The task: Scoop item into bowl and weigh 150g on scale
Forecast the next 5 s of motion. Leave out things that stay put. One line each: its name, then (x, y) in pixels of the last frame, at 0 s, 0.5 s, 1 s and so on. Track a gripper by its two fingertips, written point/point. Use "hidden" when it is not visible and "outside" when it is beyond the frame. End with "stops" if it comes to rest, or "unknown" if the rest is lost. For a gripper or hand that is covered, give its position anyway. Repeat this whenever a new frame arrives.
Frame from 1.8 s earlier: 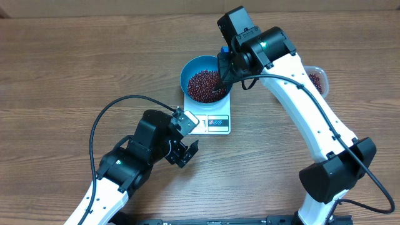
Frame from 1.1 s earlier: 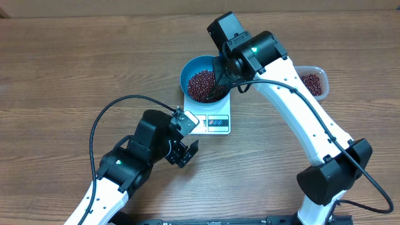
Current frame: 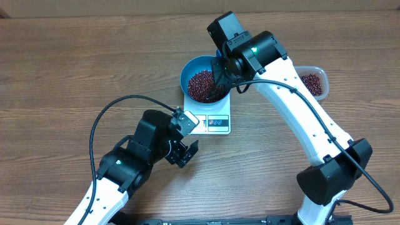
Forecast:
blue plastic scoop: (227, 61) (226, 61) (226, 61) (228, 60) (243, 53) (266, 49) (291, 56) (320, 70) (326, 72) (319, 66) (270, 55)
robot's right gripper: (228, 74)/(228, 74) (228, 74)/(228, 74) (222, 75)/(222, 75) (231, 66)/(231, 66) (248, 59)/(248, 59) (273, 53)/(273, 53) (298, 60)/(298, 60) (328, 76)/(328, 76) (326, 74)/(326, 74) (325, 72)/(325, 72) (270, 57)/(270, 57)

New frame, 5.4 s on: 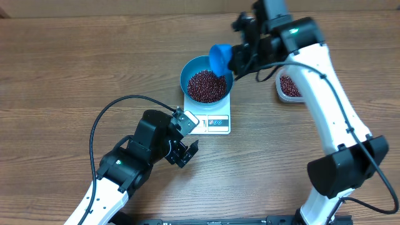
blue plastic scoop: (225, 59) (226, 58) (227, 61) (219, 66) (217, 71) (218, 70) (216, 70) (214, 73) stops
robot's right gripper: (230, 68)/(230, 68) (229, 68)/(229, 68) (230, 73)/(230, 73) (219, 79)/(219, 79) (217, 85)/(217, 85) (220, 82)/(220, 82) (218, 85)/(218, 85) (214, 88)/(214, 88) (212, 92)/(212, 91) (210, 88)/(210, 88) (218, 78)/(218, 78)

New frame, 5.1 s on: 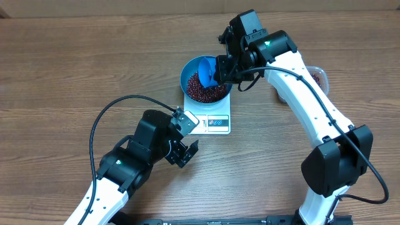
blue plastic scoop: (212, 72) (213, 71) (221, 64) (235, 55) (294, 35) (321, 52) (331, 55) (333, 56) (327, 61) (316, 66) (307, 72)
robot's right gripper: (217, 78)/(217, 78) (219, 78)/(219, 78) (227, 73)/(227, 73) (235, 60)/(235, 60) (298, 48)/(298, 48) (321, 62)/(321, 62) (332, 65)/(332, 65) (327, 71)/(327, 71) (327, 71)/(327, 71) (313, 65)/(313, 65) (306, 78)/(306, 78)

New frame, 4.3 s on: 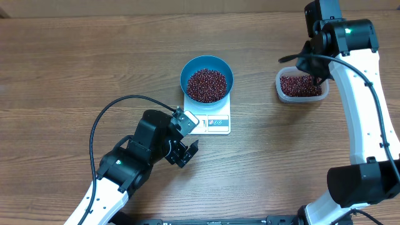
blue plastic scoop: (320, 64) (311, 70) (301, 76) (294, 83) (293, 90) stops
robot's right gripper: (318, 70)/(318, 70) (308, 72)/(308, 72) (301, 79)/(301, 79) (295, 73)/(305, 85) (294, 72)/(307, 86) (290, 92)/(323, 106) (286, 83)/(322, 95) stops

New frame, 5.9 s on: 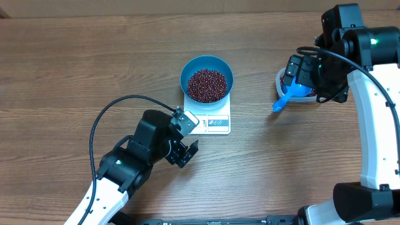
robot's left gripper: (172, 120)/(195, 143) (175, 126)/(198, 149) (157, 126)/(184, 147) (132, 126)/(163, 137) (118, 130)/(151, 135) stops
robot's right gripper: (285, 83)/(321, 94) (285, 83)/(321, 94) (285, 83)/(321, 94) (285, 83)/(321, 94) (285, 83)/(321, 94) (285, 83)/(321, 94) (285, 83)/(321, 94) (285, 83)/(321, 94) (284, 73)/(319, 84) (260, 53)/(293, 57) (267, 89)/(297, 83)

